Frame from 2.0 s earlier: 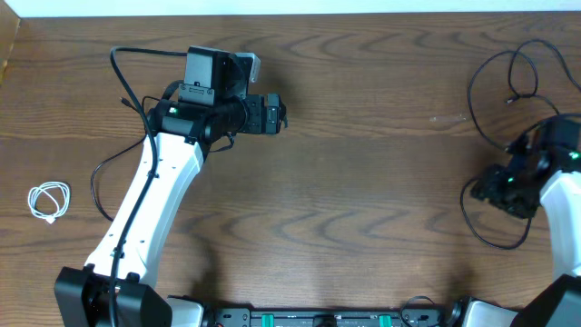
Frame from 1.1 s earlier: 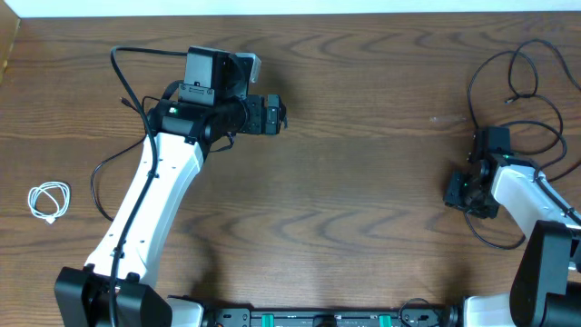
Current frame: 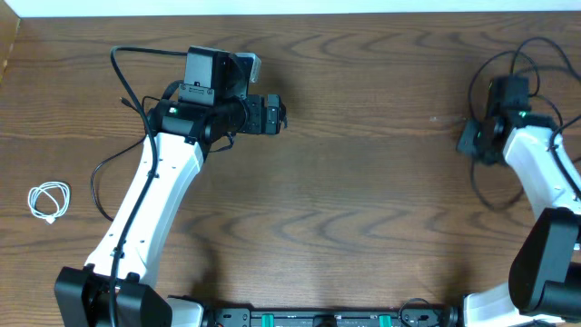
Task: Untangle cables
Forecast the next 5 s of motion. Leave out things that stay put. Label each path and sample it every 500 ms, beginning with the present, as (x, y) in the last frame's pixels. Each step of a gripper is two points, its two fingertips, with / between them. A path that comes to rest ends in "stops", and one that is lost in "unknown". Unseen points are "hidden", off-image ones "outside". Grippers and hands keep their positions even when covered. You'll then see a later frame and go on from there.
long thick black cable: (523, 121) (526, 105) (529, 105) (527, 111) stops
robot's right gripper: (476, 151)/(476, 151) (525, 90)/(525, 90) (534, 99)/(535, 100) (498, 113)/(535, 129) (497, 98)/(542, 117) (471, 122)/(515, 138) (446, 126)/(489, 139) (431, 135)/(474, 146) (410, 139)/(453, 144) (404, 142)/(448, 146) (393, 141)/(437, 142)

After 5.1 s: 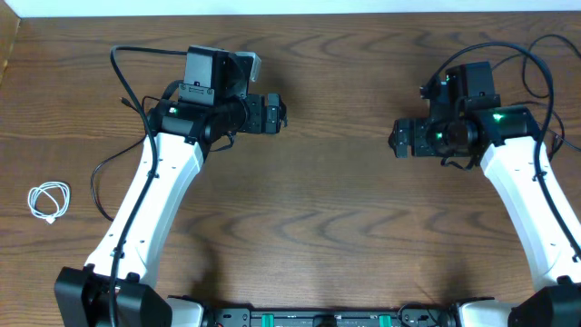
robot's left gripper: (243, 104)/(284, 109) (243, 104)/(284, 109) (243, 104)/(284, 109) (243, 104)/(284, 109) (243, 106)/(284, 111) (238, 105)/(280, 110) (221, 102)/(267, 109) (219, 104)/(265, 110) (206, 112)/(256, 122) (201, 146)/(248, 158) (187, 167)/(233, 176)

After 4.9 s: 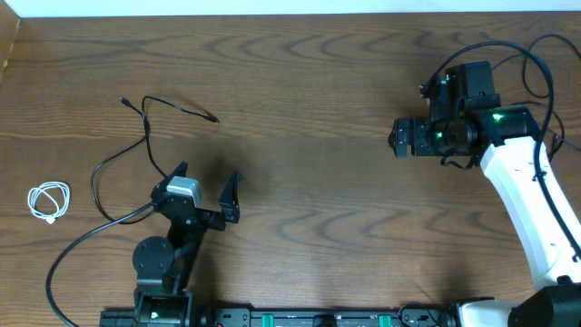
robot's left gripper: (186, 162)/(233, 171) (191, 181)/(235, 188) (178, 182)/(223, 186) stops
robot's right gripper: (392, 140)/(436, 141) (392, 140)/(436, 141) (392, 140)/(436, 141) (392, 140)/(436, 141) (392, 140)/(436, 141) (392, 140)/(436, 141) (393, 138)/(437, 138) (387, 138)/(429, 136) (394, 182)/(434, 177) (405, 193)/(446, 192) (413, 190)/(456, 189)

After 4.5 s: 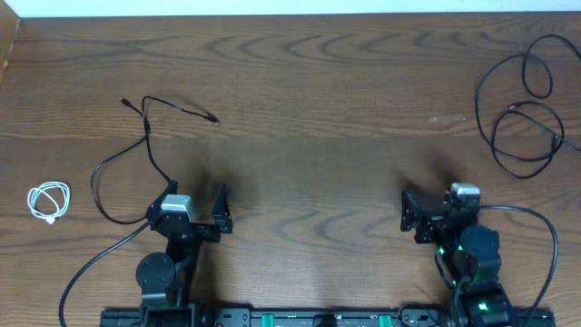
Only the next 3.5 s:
robot's right gripper: (405, 193)/(446, 192) (413, 190)/(456, 189) (420, 185)/(464, 183) stops

